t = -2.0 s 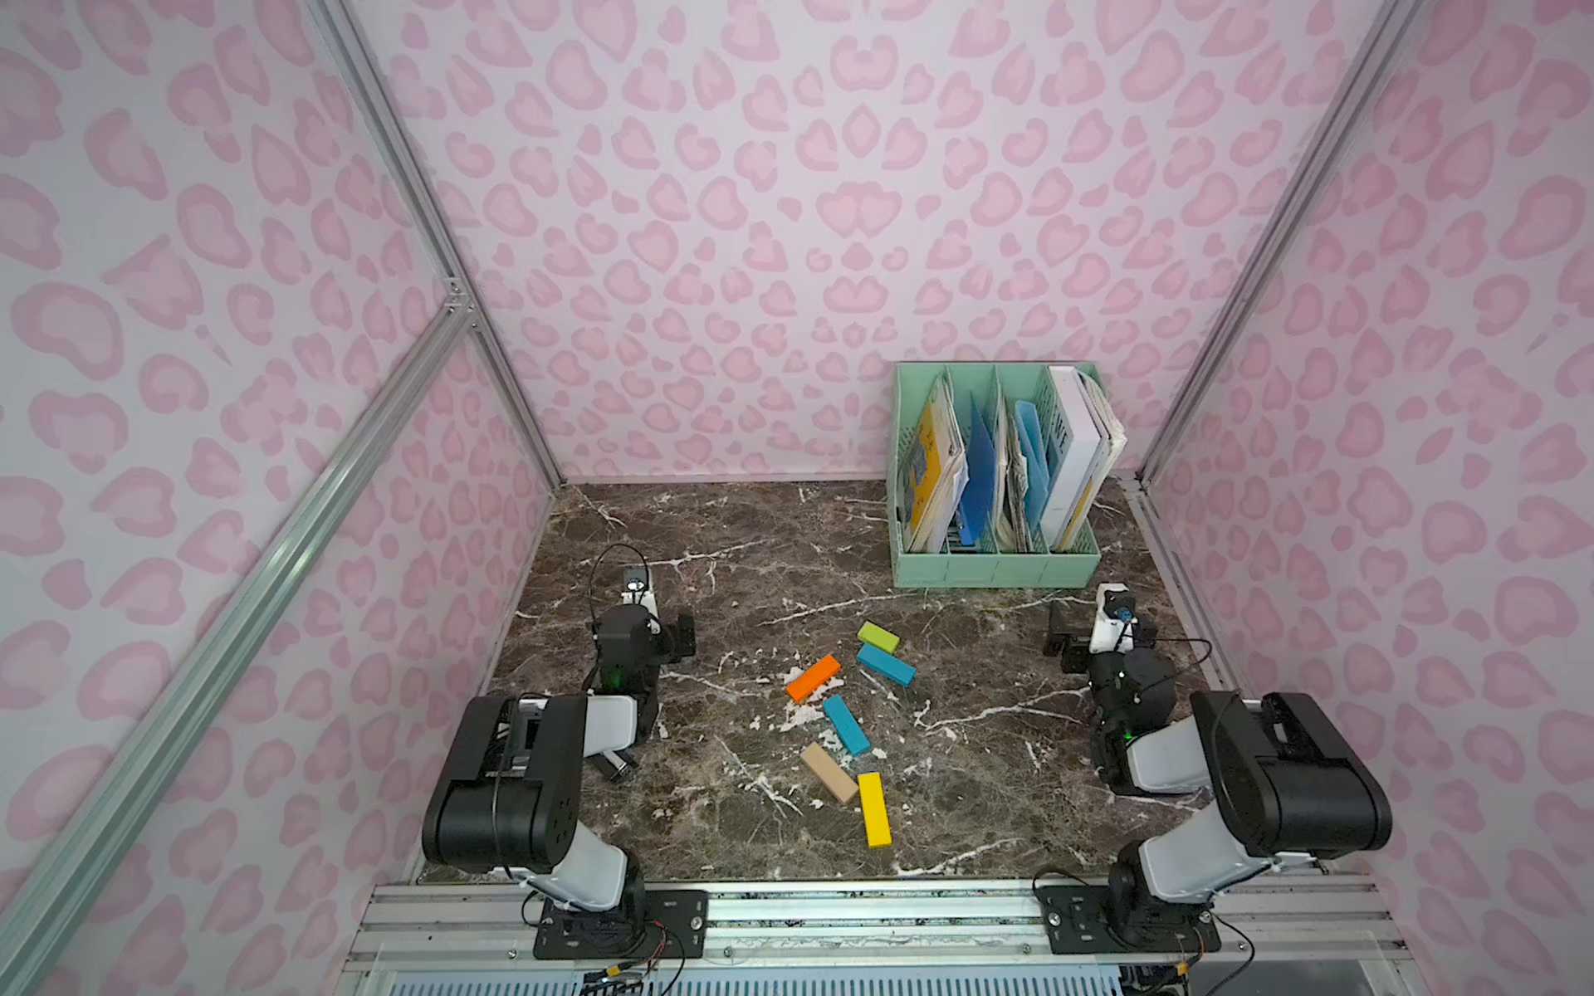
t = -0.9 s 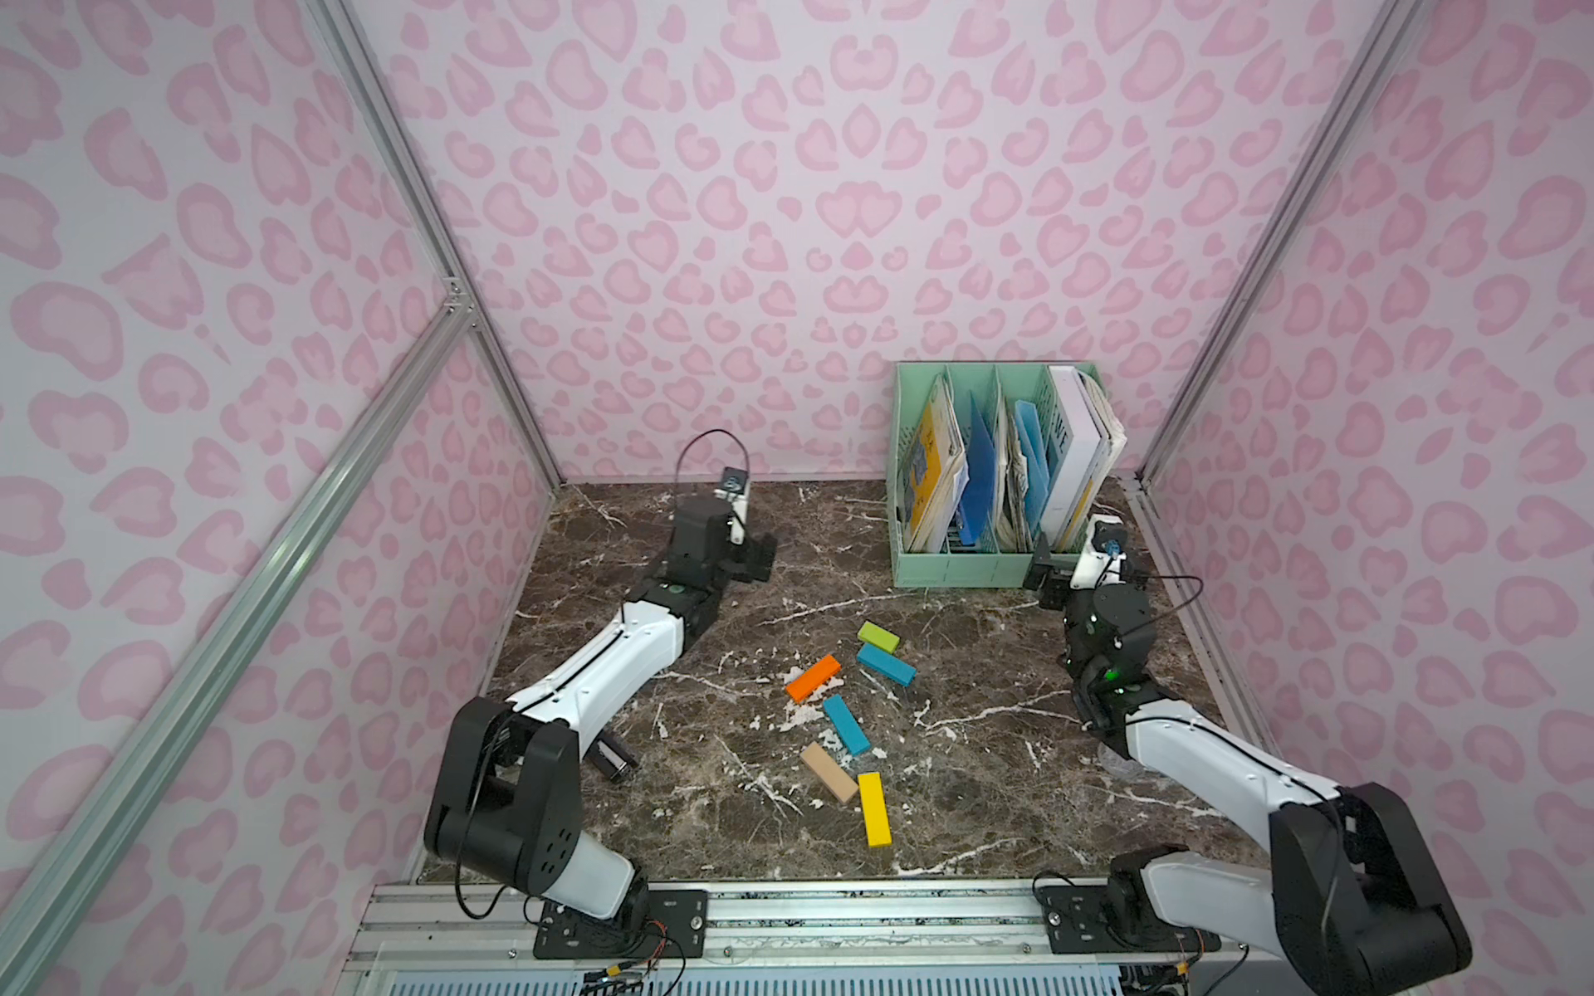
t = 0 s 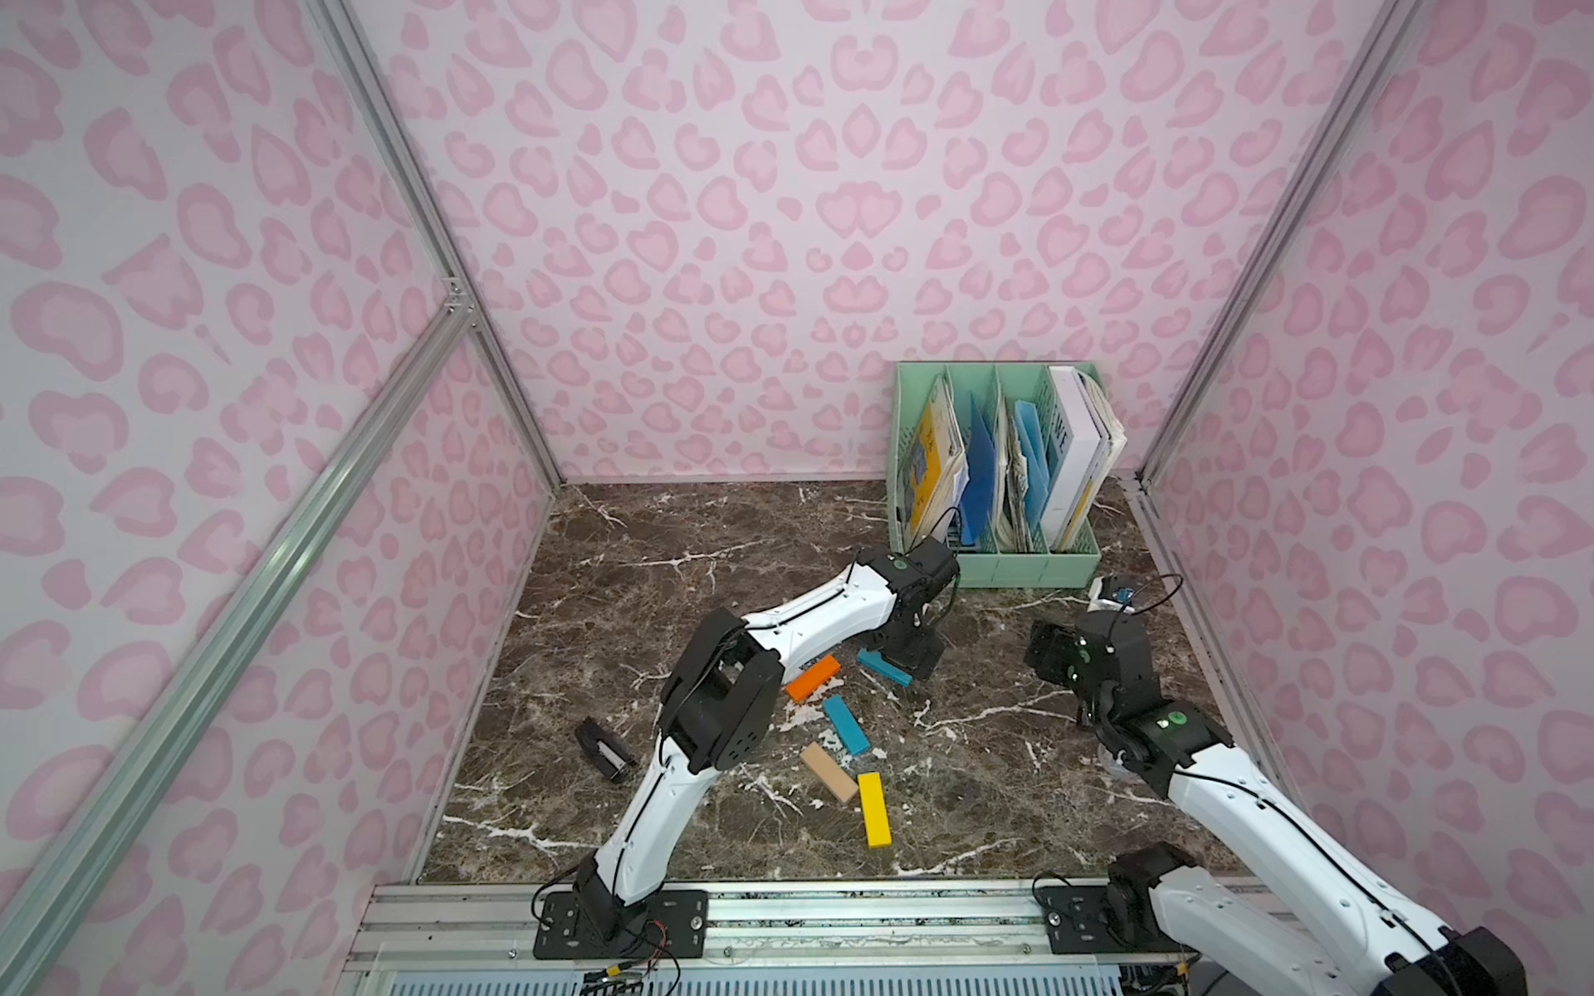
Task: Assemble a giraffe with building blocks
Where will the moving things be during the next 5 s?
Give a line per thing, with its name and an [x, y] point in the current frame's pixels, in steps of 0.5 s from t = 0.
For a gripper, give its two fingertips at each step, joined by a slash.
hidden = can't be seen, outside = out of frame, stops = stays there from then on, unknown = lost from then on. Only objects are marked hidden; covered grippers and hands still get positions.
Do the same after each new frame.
lime green block: hidden hidden [877, 637] hidden hidden hidden hidden hidden [827, 590] [827, 590] hidden
robot's left gripper: [868, 643]/[920, 670] [866, 636]/[918, 663] [849, 621]/[900, 646] [855, 630]/[900, 652] [846, 624]/[880, 636] [829, 591]/[864, 595] [819, 590]/[855, 594] [812, 593]/[848, 593] [809, 596]/[850, 592] [800, 565]/[858, 557] [696, 593]/[760, 582]
robot's right gripper: [1035, 623]/[1087, 640] [1028, 638]/[1079, 654] [1023, 647]/[1074, 662] [1018, 647]/[1063, 660] [1018, 648]/[1058, 660] [1010, 652]/[1050, 662] [998, 655]/[1039, 664] [986, 653]/[1026, 661] [983, 651]/[1025, 658] [946, 644]/[990, 645] [792, 630]/[835, 638]

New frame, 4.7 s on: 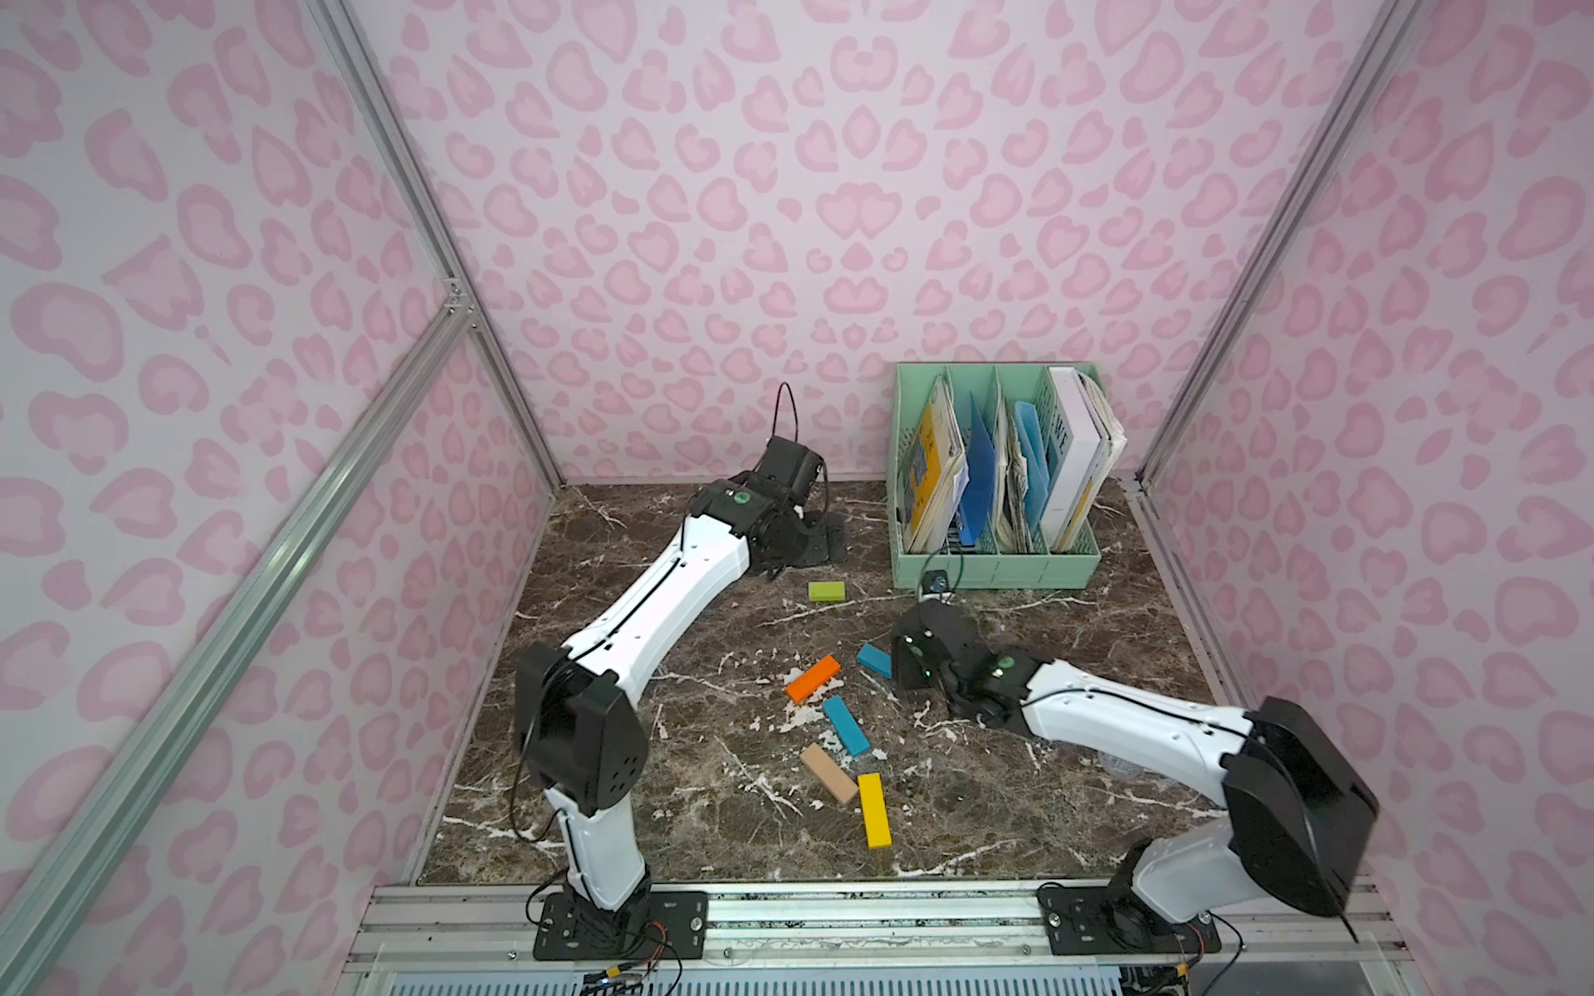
orange block: [812, 677] [812, 677] [812, 677] [818, 681] [837, 658] [845, 641] [844, 640] [844, 640] [840, 635] stops
robot's left gripper: [773, 556]/[836, 545] [674, 597]/[738, 586] [662, 611]/[722, 592] stops
robot's right gripper: [895, 643]/[938, 640] [778, 630]/[818, 646] [797, 669]/[834, 689] [802, 675]/[833, 692] [836, 650]/[851, 654] [835, 637]/[852, 638] [817, 636]/[855, 637] [834, 637]/[855, 638] [831, 635]/[849, 635] stops

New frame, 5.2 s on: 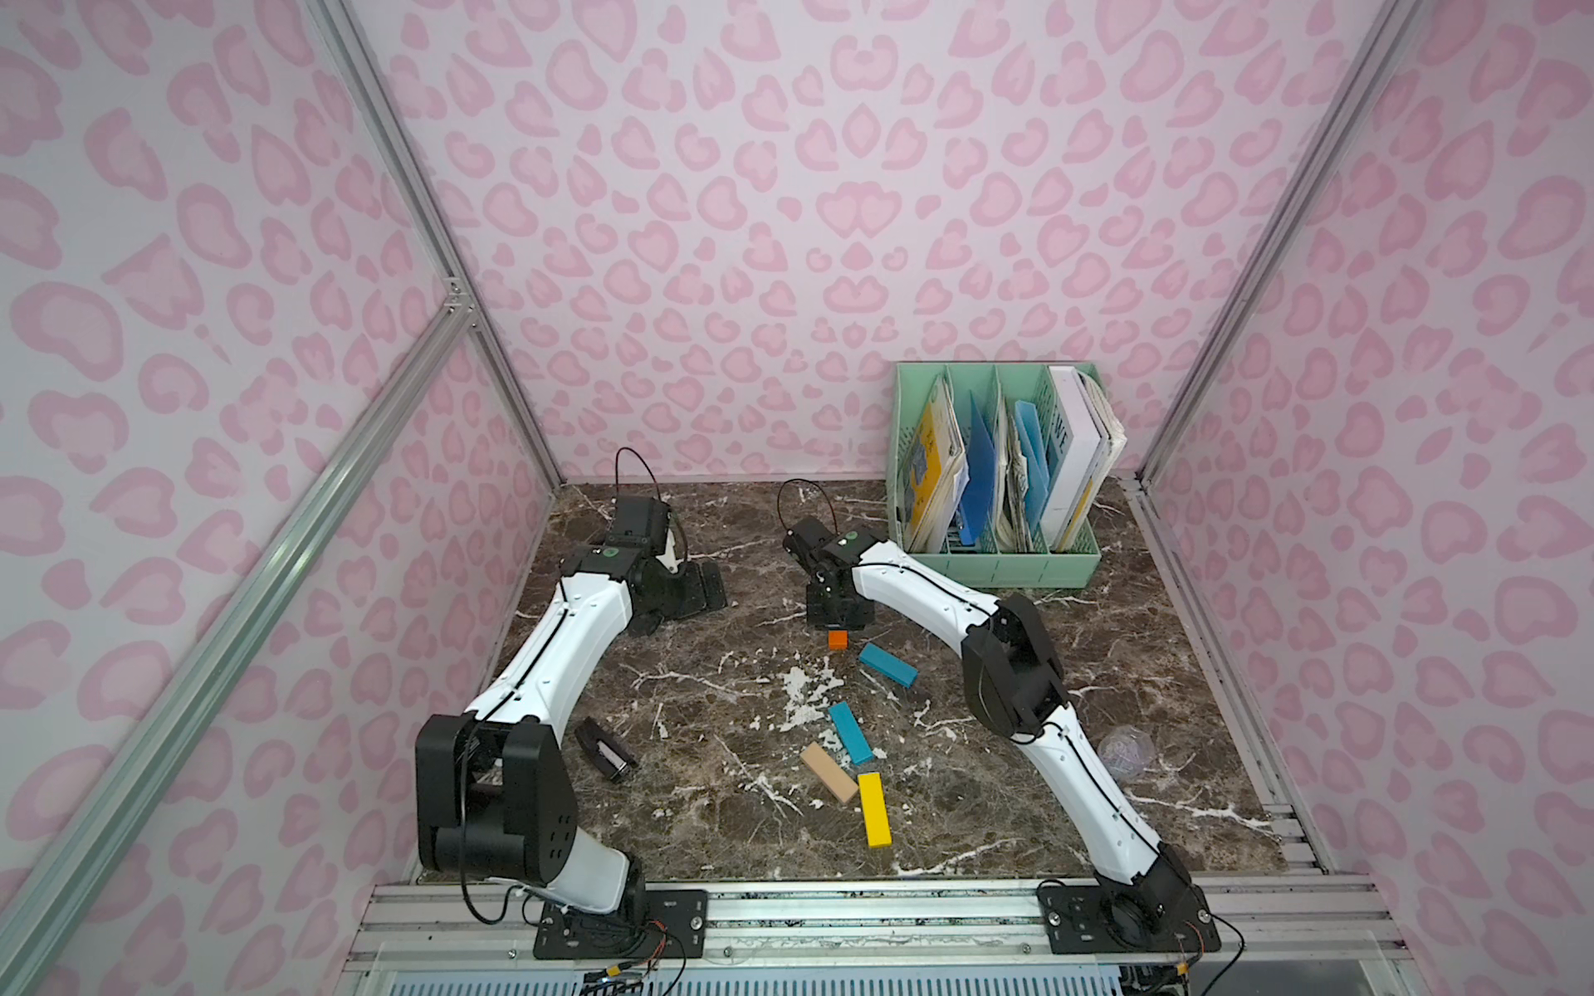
blue block: [849, 732] [849, 732] [849, 732] [849, 732] [852, 735] [856, 726] [851, 715] [844, 692] [842, 682] stops
robot's right gripper: [828, 626]/[846, 625] [813, 623]/[852, 623] [812, 625]/[854, 614] [838, 742]/[876, 728] [833, 749]/[867, 740] [843, 720]/[865, 716] [840, 705]/[861, 702] [832, 683]/[852, 681] [830, 674]/[850, 673] stops

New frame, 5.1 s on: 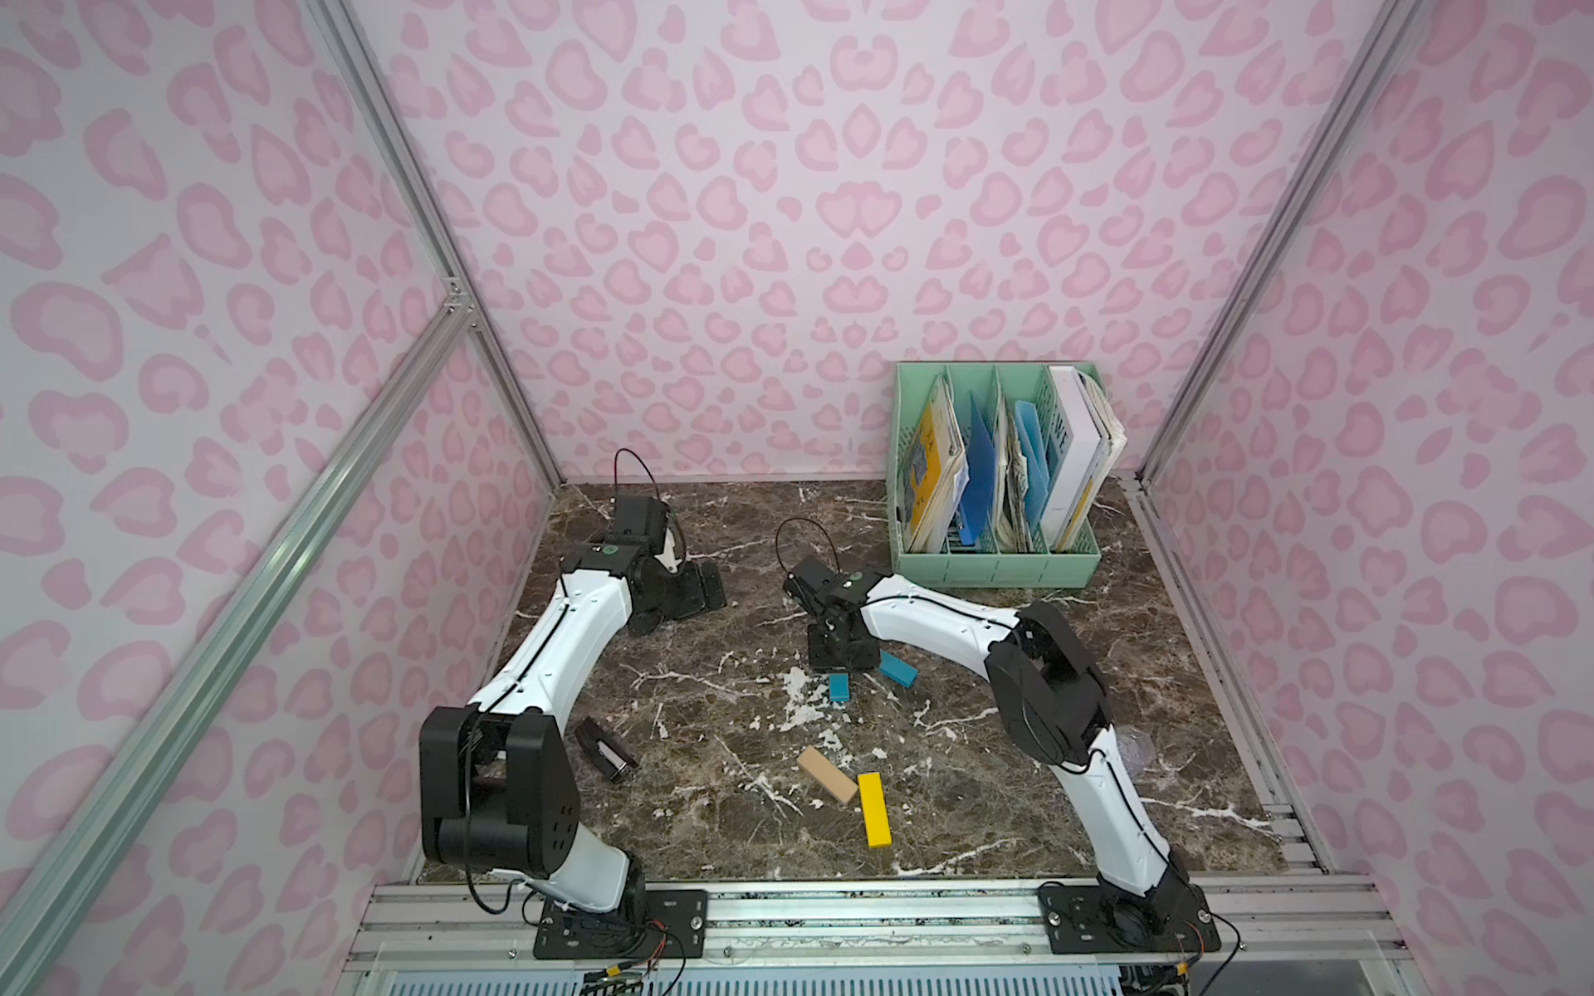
blue block: [887, 665] [887, 665] [887, 665] [900, 649] [929, 572] [932, 506] [897, 695] [892, 695] [884, 695] stops
robot's right gripper: [825, 666]/[852, 666] [817, 664]/[864, 657] [885, 673]/[925, 668] [879, 666]/[910, 658] [908, 590]/[925, 588] [935, 514]/[951, 498] [904, 704]/[905, 684] [893, 707]/[893, 688] [886, 710]/[885, 687] stops

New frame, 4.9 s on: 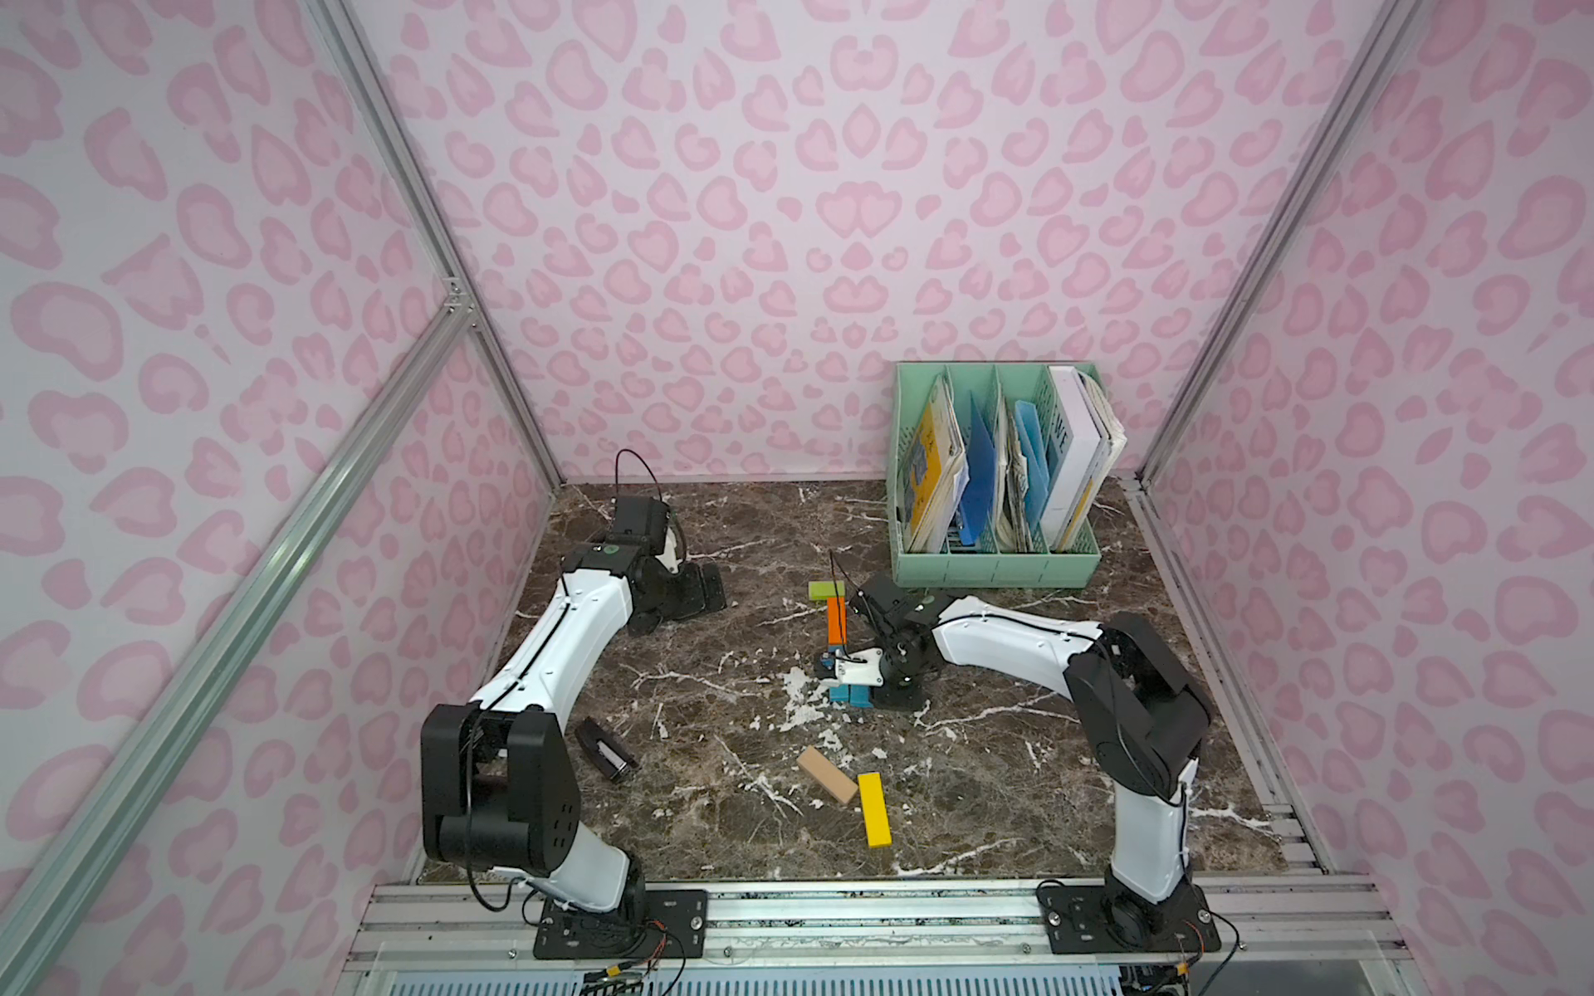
robot's right gripper: [878, 707]/[878, 688] [878, 704]/[878, 685] [877, 696]/[878, 677] [883, 703]/[882, 683] [881, 704]/[880, 683] [879, 705]/[878, 685] [876, 705]/[875, 684] [876, 715]/[875, 665] [842, 685]/[875, 628] [828, 823]/[873, 801] [849, 819]/[892, 808]

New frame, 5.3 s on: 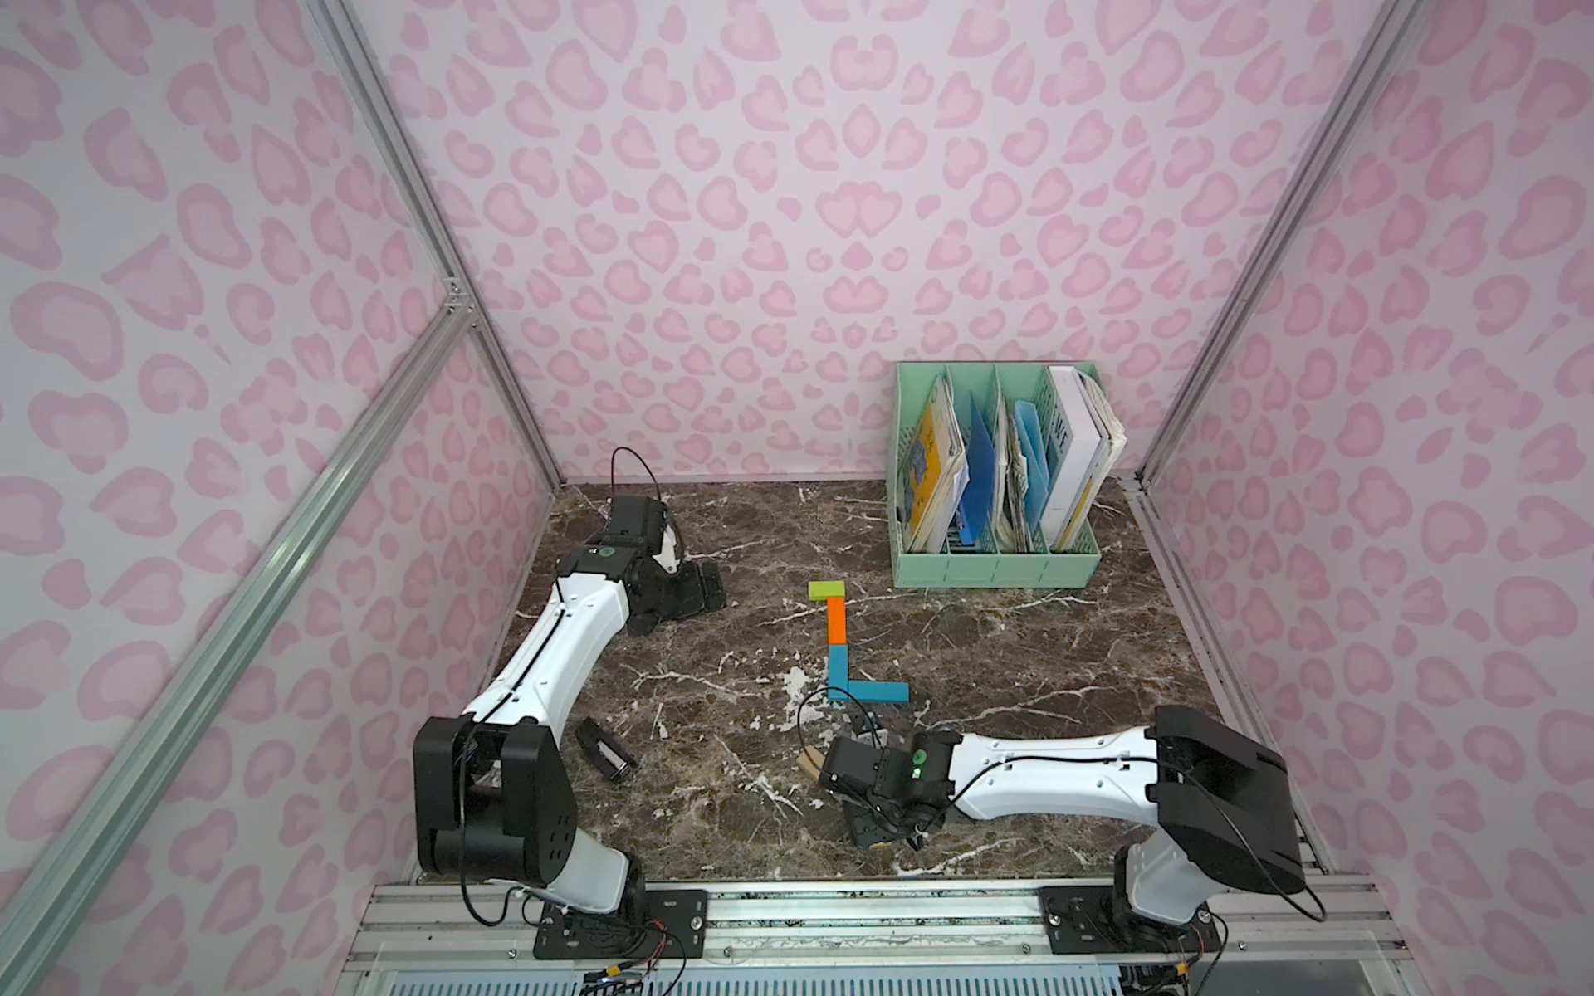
yellow block: hidden [900, 777] [943, 703] [928, 743] [921, 750] [921, 748] [922, 747] [932, 745] [940, 744] [932, 744] [919, 742]
robot's right gripper: [853, 825]/[894, 814] [893, 781]/[906, 778] [940, 688]/[959, 683] [916, 761]/[936, 751] [913, 754]/[934, 745] [911, 737]/[934, 726] [912, 753]/[936, 742] [927, 735]/[952, 723] [924, 755]/[953, 741] [921, 758]/[939, 747] [908, 755]/[928, 744]

